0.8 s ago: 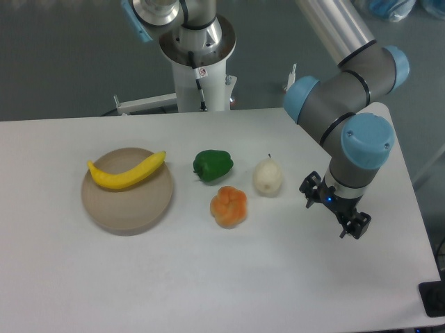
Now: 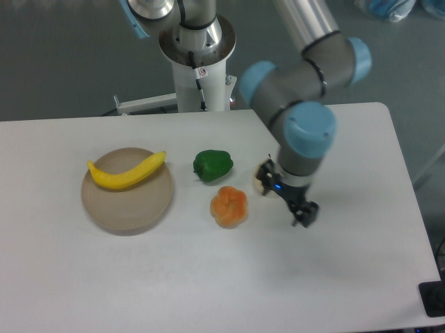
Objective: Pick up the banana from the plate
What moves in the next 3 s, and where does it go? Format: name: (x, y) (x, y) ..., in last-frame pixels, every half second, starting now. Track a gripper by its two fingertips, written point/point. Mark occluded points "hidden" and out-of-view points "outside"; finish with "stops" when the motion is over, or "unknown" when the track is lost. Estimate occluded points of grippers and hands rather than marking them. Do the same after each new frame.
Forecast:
yellow banana: (127, 174) (127, 174) (127, 174) (125, 175) (126, 177) (173, 188) (225, 200)
gripper: (298, 224)/(270, 196) (207, 196)/(184, 167) (152, 189)/(130, 163) (141, 189)/(122, 167) (132, 179)/(132, 179) (173, 186)/(173, 186) (287, 196)/(287, 196)

